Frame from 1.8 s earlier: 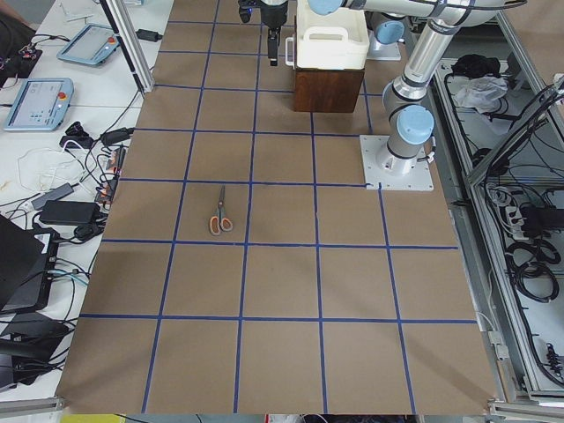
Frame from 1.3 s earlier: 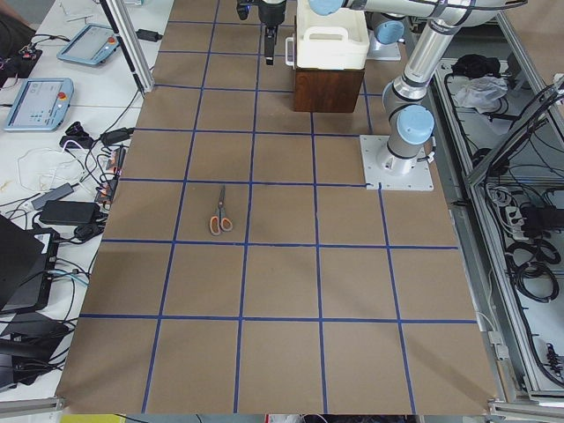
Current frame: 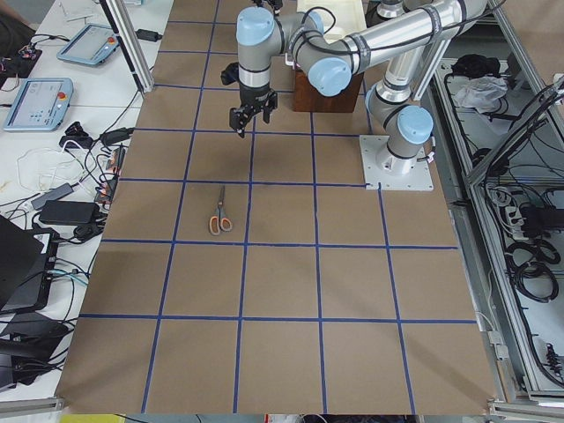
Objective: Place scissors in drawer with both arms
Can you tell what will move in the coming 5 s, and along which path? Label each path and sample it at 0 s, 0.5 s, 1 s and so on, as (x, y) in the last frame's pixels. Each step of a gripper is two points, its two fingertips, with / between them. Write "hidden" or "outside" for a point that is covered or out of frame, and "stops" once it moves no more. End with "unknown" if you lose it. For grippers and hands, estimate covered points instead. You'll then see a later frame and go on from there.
orange-handled scissors: (220, 215) (220, 215) (220, 215) (220, 215) (220, 215) (220, 215) (221, 215) (221, 215) (220, 212) (219, 208) (219, 204)
left gripper: (241, 137)/(266, 123) (231, 165)/(258, 156) (220, 193)/(251, 190) (213, 208)/(244, 209) (211, 210)/(239, 212) (211, 212)/(234, 213) (215, 213)/(230, 214) (218, 214)/(226, 214) (218, 211)/(224, 211) (217, 207)/(222, 207) (217, 203)/(221, 204)
right gripper: (261, 14)/(278, 13) (263, 27)/(281, 23) (265, 40)/(284, 32) (267, 49)/(286, 40) (267, 54)/(287, 46) (269, 57)/(288, 49) (270, 59)/(290, 50) (272, 60)/(291, 51) (271, 61)/(290, 52) (270, 62)/(287, 54) (267, 63)/(283, 56)

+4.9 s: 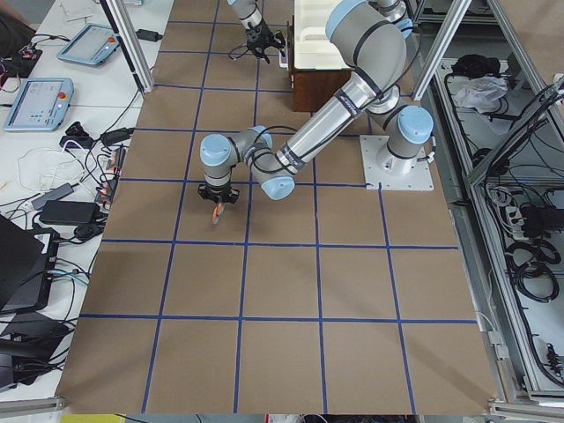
orange-handled scissors: (219, 204) (219, 201) (219, 197) (219, 192) (219, 187) (218, 183) (217, 182) (218, 169) (223, 147) (239, 105) (257, 60)
wooden drawer with white handle: (309, 56) (302, 56) (295, 56) (288, 57) (280, 57) (273, 58) stops
left gripper: (217, 204)/(221, 204) (217, 200)/(222, 201) (218, 196)/(222, 197) (217, 191)/(222, 192) (217, 186)/(221, 187) (217, 182)/(221, 183) (215, 181)/(220, 182) (217, 167)/(222, 169) (221, 145)/(225, 147) (237, 103)/(241, 103) (254, 58)/(258, 58)
right gripper: (269, 63)/(285, 56) (261, 63)/(277, 57) (254, 63)/(270, 57) (246, 63)/(262, 57) (238, 62)/(255, 57) (232, 62)/(248, 57) (227, 62)/(244, 58) (223, 55)/(241, 52) (219, 43)/(238, 42) outside outside

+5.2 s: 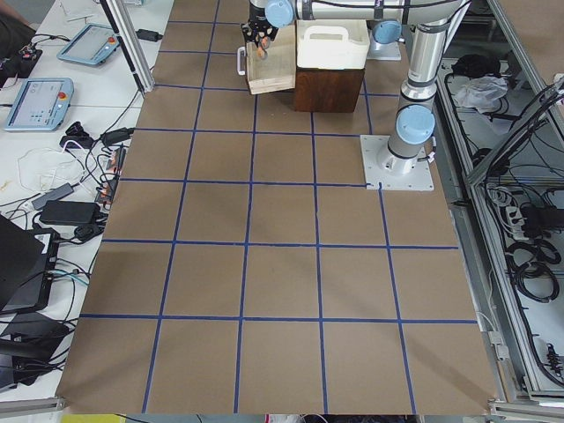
orange-handled scissors: (263, 45) (266, 51) (270, 56) (273, 61) stops
left gripper: (259, 44)/(264, 43) (263, 50)/(268, 48) (267, 55)/(272, 54) (263, 53)/(273, 50) (248, 42)/(270, 38) (249, 50)/(268, 40) (253, 60)/(267, 44) (261, 62)/(270, 47) (269, 64)/(272, 50) stops

